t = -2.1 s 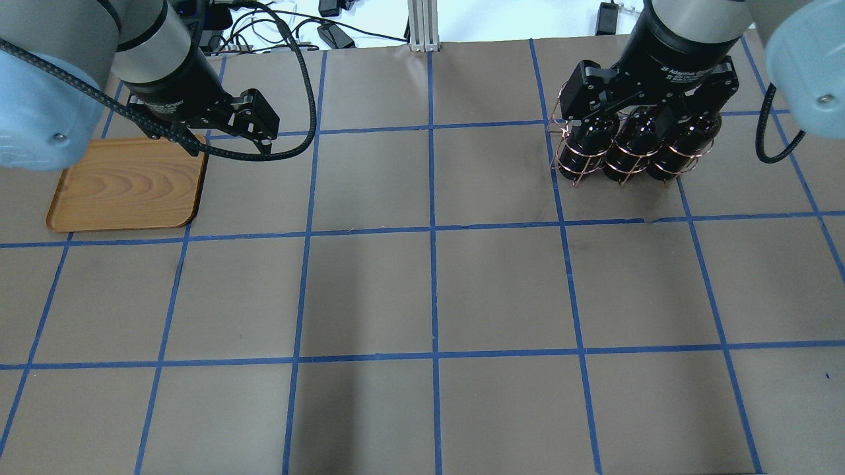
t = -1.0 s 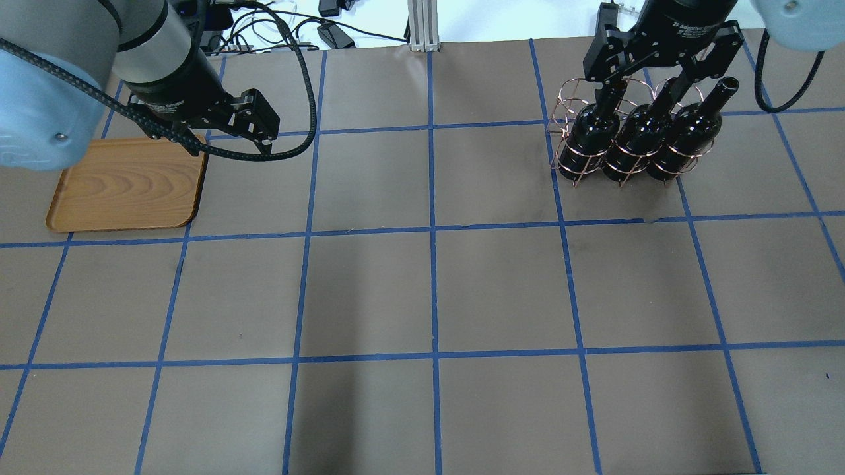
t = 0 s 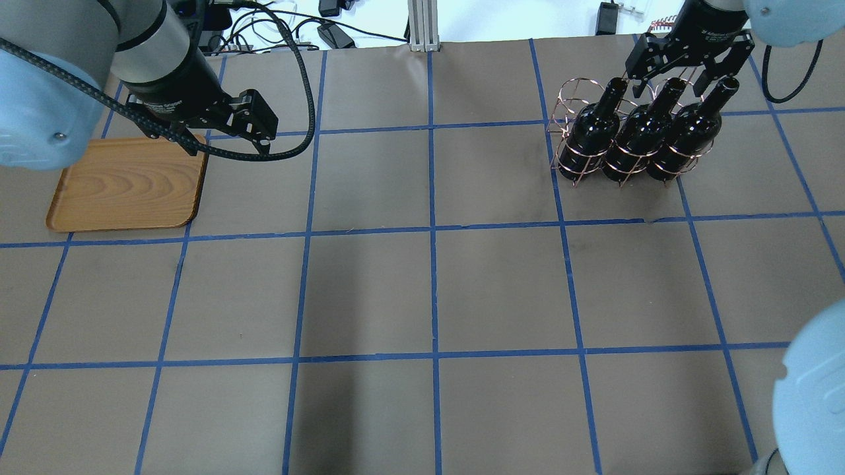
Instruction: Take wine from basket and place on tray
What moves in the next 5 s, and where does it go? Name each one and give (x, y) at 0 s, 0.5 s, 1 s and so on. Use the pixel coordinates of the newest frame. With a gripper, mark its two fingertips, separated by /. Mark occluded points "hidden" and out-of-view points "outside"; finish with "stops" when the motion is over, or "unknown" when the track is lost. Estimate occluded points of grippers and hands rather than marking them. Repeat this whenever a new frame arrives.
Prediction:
dark wine bottle: (642, 133) (649, 119) (657, 104) (649, 108) (608, 153) (509, 189) (430, 218) (416, 215) stops
robot's left gripper: (199, 150)/(265, 151) (199, 150)/(264, 151) (198, 150)/(264, 151) (196, 149)/(262, 149) (168, 142)/(235, 140) (112, 132)/(182, 130) (55, 133)/(125, 131) (43, 135)/(113, 133) (44, 136)/(114, 134) (56, 138)/(124, 137) (92, 140)/(157, 138)
robot's right gripper: (642, 91)/(698, 90) (654, 99)/(681, 98) (672, 72)/(694, 71) (712, 38)/(739, 37) (642, 109)/(668, 109) (504, 156)/(527, 159) (422, 185)/(444, 189) (403, 190)/(424, 194) (402, 193)/(422, 196) (385, 182)/(438, 192) (429, 156)/(494, 161)

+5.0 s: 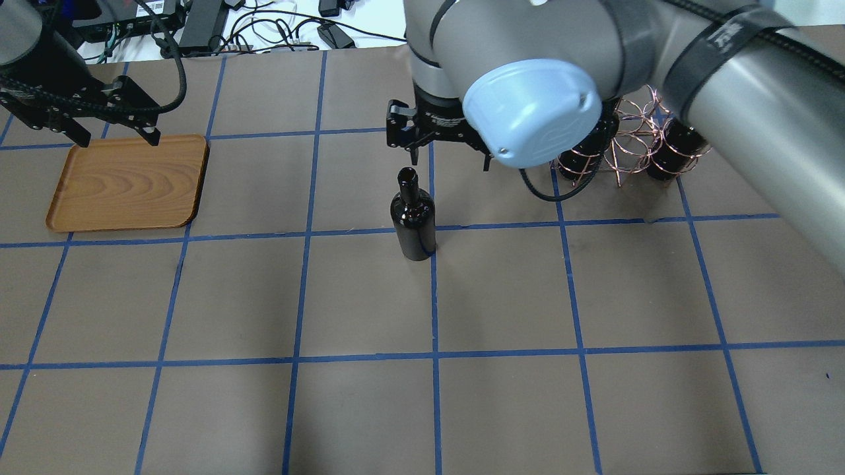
dark wine bottle: (413, 219) (413, 219) (413, 219) (413, 219) (413, 219) (413, 219) (413, 219) (412, 218) (370, 188) (260, 150) (149, 140)
robot's left gripper: (89, 142)/(154, 140) (159, 133)/(224, 133) (258, 146)/(324, 145) (334, 167)/(399, 166) (371, 178)/(430, 178) (383, 184)/(435, 185) (392, 187)/(424, 188) (397, 187)/(418, 187) (363, 158)/(384, 160) (231, 102)/(251, 106) (76, 94)/(96, 98)
robot's right gripper: (421, 159)/(485, 165) (532, 122)/(603, 116) (572, 116)/(646, 111) (570, 114)/(644, 110) (578, 114)/(654, 108) (585, 114)/(662, 108) (578, 129)/(653, 123) (579, 139)/(653, 133) (580, 126)/(657, 121) (575, 115)/(651, 112) (572, 119)/(648, 115)

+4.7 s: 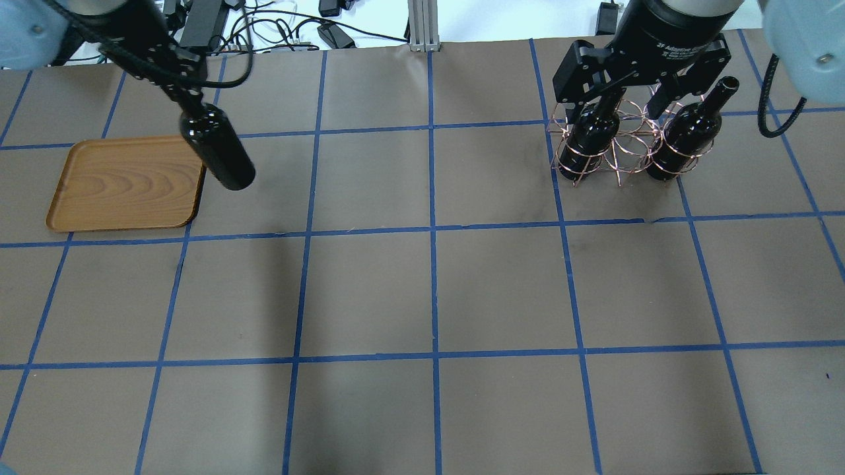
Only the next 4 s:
dark wine bottle: (214, 141) (115, 139) (87, 146) (89, 151) (97, 154) stops
robot's left gripper: (173, 96)/(193, 100) (52, 93)/(72, 97) (31, 103)/(49, 106) (34, 113)/(51, 116) (43, 117)/(60, 119) (44, 116)/(62, 118) (11, 95)/(61, 101) (46, 96)/(108, 94) (123, 106)/(190, 106)

